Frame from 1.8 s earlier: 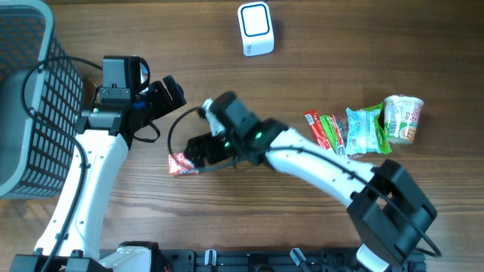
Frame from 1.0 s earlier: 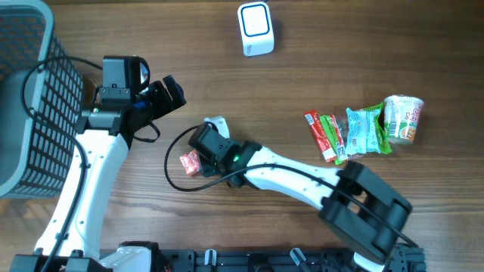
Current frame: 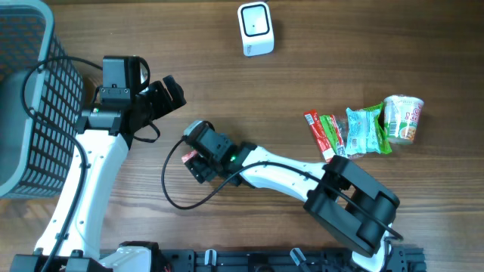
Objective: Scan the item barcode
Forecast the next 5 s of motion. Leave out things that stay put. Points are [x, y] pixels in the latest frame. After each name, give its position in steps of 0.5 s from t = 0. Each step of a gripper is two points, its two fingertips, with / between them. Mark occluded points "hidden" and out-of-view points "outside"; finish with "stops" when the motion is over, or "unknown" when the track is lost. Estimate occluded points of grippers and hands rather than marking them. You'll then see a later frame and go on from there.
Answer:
small red packet: [195, 159] [236, 140] [236, 140] [236, 140] [236, 140] [236, 140] [237, 140] [235, 140] [228, 140] [226, 139] [233, 130]
robot's right gripper: [192, 165]/[213, 146] [238, 129]/[263, 124] [240, 146]/[240, 146] [234, 129]/[235, 129] [243, 137]/[245, 137] [240, 134]/[241, 134] [245, 124]/[245, 124] [254, 144]/[258, 144] [223, 176]/[237, 172] [221, 147]/[242, 126] [238, 139]/[254, 125]

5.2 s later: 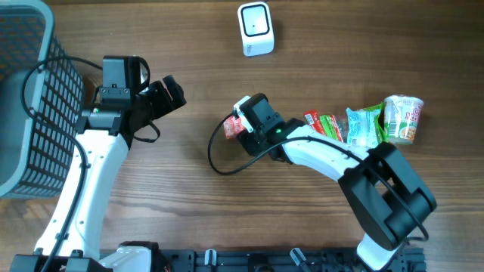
small red packet: [237, 126] [236, 125] [237, 123] [237, 121] hidden hidden hidden [244, 118] [243, 125] [243, 132] [233, 140]
robot's right gripper: [244, 137]/[260, 125] [224, 113]/[232, 107] [250, 120]/[255, 118] [236, 125]/[256, 113] [220, 131]/[234, 117] [230, 138]/[243, 127] [236, 130]/[239, 128] [246, 118]/[247, 118] [240, 129]/[240, 129] [244, 130]/[244, 130] [242, 130]/[250, 130]

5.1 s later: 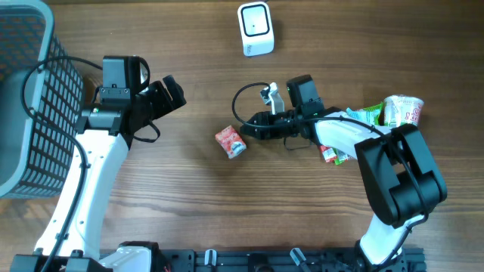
small red packet: [231, 142] hidden hidden hidden [232, 132] [233, 133] [228, 141] stops
robot's right gripper: [241, 130]/[250, 130] [219, 144]/[232, 136] [223, 146]/[234, 135] [226, 147]/[231, 142] [234, 125]/[235, 125] [229, 136]/[229, 136] [230, 138]/[231, 138] [228, 136]/[236, 136] [266, 105]/[282, 102] [237, 139]/[261, 121] [220, 149]/[239, 132]

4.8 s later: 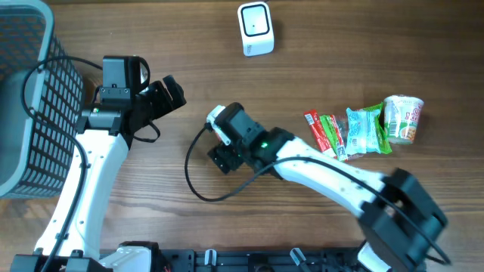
small red packet: [228, 141] [231, 135] hidden [236, 139] [236, 140] [237, 141] [239, 134] [272, 90] [278, 54] [265, 5] hidden
robot's right gripper: [214, 154]/[237, 132] [240, 130]/[261, 117] [233, 126]/[255, 102] [240, 139]/[247, 131] [234, 128]/[251, 114] [242, 135]/[251, 128] [243, 140]/[244, 139] [281, 87]/[283, 86] [288, 54]/[290, 53] [272, 10]/[274, 9] [273, 25]/[274, 25]

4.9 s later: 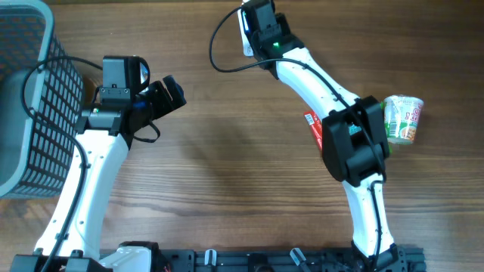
small red packet: hidden [304, 88] [306, 128] stops
robot's right gripper: [269, 24]/[271, 23] [311, 90]/[313, 89] [301, 110]/[336, 105] [304, 89]/[340, 85] [304, 89]/[340, 85] [304, 89]/[340, 85] [304, 89]/[340, 85] [304, 89]/[340, 85] [372, 81]/[431, 75] [387, 138]/[446, 133] [344, 138]/[380, 137]

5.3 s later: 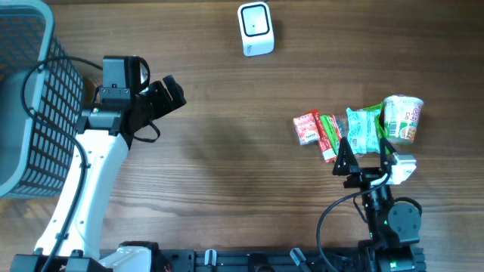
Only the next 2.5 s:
robot's left gripper: [147, 107]/[180, 90] [121, 99]/[160, 85] [93, 201]/[136, 202] [117, 130]/[154, 137] [138, 144]/[173, 143] [137, 144]/[173, 143]

